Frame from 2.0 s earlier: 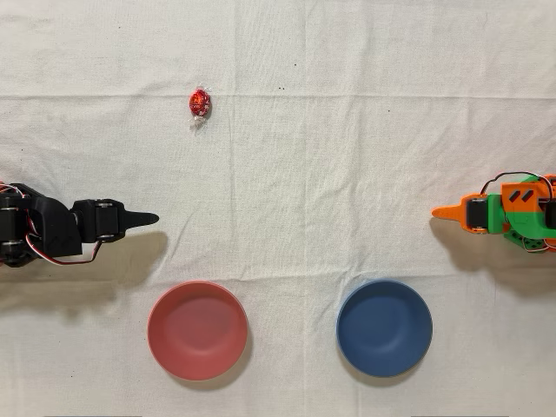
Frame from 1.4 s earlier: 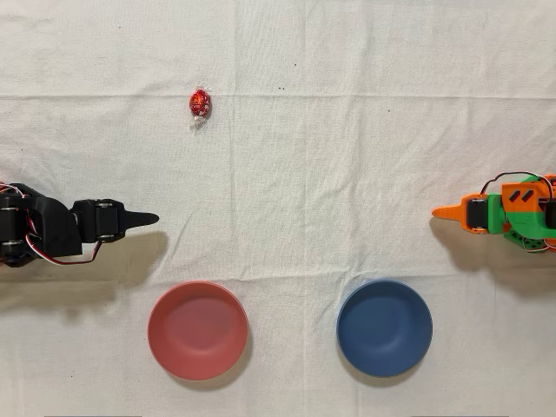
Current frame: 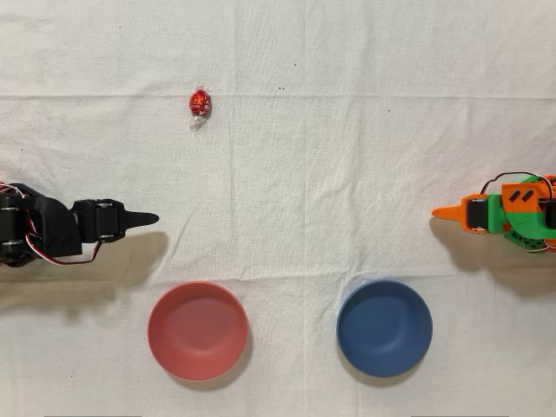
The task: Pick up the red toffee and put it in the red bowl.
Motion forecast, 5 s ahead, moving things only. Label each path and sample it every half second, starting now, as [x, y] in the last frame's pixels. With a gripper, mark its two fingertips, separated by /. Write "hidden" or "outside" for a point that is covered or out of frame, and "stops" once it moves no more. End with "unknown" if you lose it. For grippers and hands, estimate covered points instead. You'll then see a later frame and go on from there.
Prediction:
gripper: [156, 217]/[156, 217] [156, 217]/[156, 217] [156, 218]/[156, 218] [146, 219]/[146, 219] [157, 218]/[157, 218] [176, 183]/[176, 183] [183, 155]/[183, 155] [181, 138]/[182, 137] [190, 112]/[190, 111] [193, 113]/[212, 95] [184, 118]/[206, 95]

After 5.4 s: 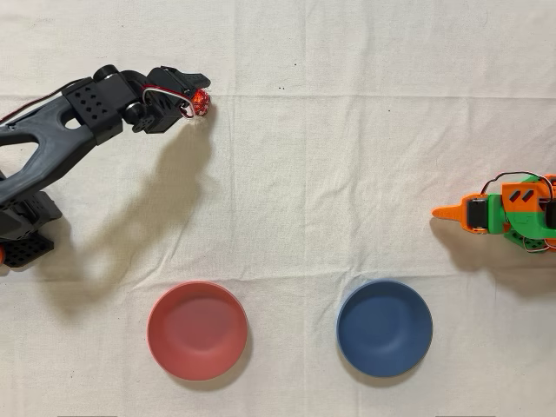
red wrapped toffee: [200, 104] [200, 104] [202, 103] [202, 103] [201, 105] [192, 111] [190, 133] [200, 187] [204, 258] [200, 314] [201, 331]
gripper: [188, 109]/[209, 85] [192, 111]/[213, 88] [197, 110]/[217, 86] [199, 110]/[209, 99] [195, 114]/[204, 105] [189, 116]/[198, 106] [185, 135]/[195, 125] [201, 193]/[213, 185] [202, 270]/[215, 266] [195, 321]/[208, 321] [198, 336]/[211, 338]

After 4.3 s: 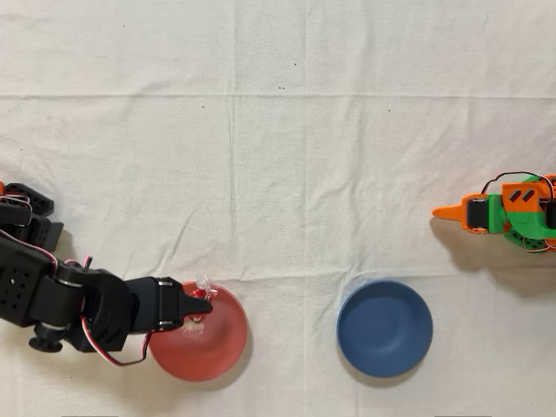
red wrapped toffee: [199, 304] [200, 328] [201, 325] [201, 316] stops
gripper: [196, 306]/[209, 305] [196, 330]/[209, 331] [196, 343]/[209, 345] [194, 347]/[223, 351] [192, 354]/[229, 361] [200, 325]/[229, 330] [188, 261]/[194, 261] [173, 232]/[173, 232] [169, 219]/[169, 219] [172, 218]/[172, 218] [160, 218]/[160, 218]

